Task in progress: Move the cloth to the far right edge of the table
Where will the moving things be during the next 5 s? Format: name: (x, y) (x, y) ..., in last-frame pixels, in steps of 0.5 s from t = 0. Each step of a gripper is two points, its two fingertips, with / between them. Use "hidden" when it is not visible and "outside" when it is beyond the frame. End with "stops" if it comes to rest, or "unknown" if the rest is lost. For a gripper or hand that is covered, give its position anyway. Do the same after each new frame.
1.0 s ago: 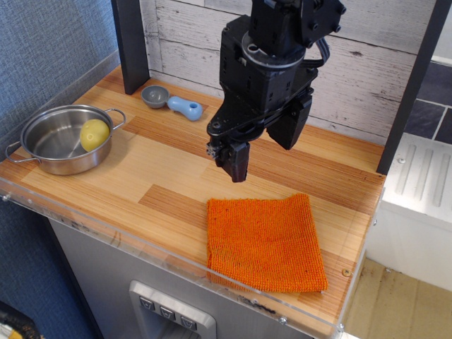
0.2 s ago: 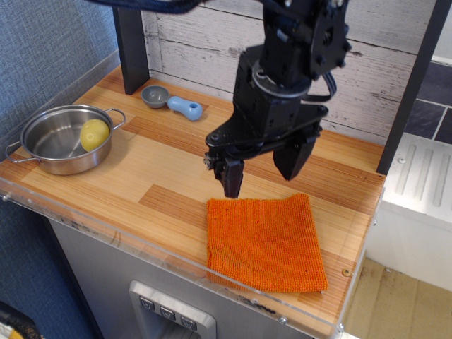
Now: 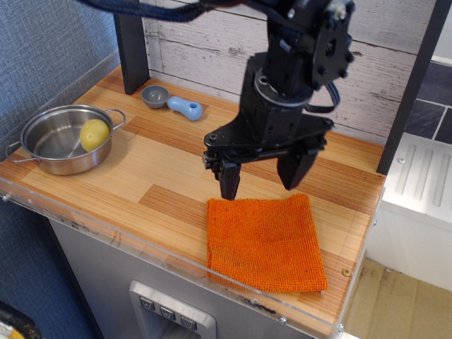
orange cloth: (264, 244) (264, 244) (264, 244) (265, 244) (273, 236) (302, 201) (324, 166) (331, 156) (322, 165) stops
black robot gripper: (228, 199)/(290, 189) (218, 218)/(281, 226) (215, 227)/(276, 245) (221, 242)/(279, 258) (234, 244)/(290, 259) (266, 211)/(318, 222) (292, 176)/(341, 184) (298, 166)/(346, 174) (288, 169)/(339, 175) (286, 148)/(341, 151) (284, 126)/(343, 126)

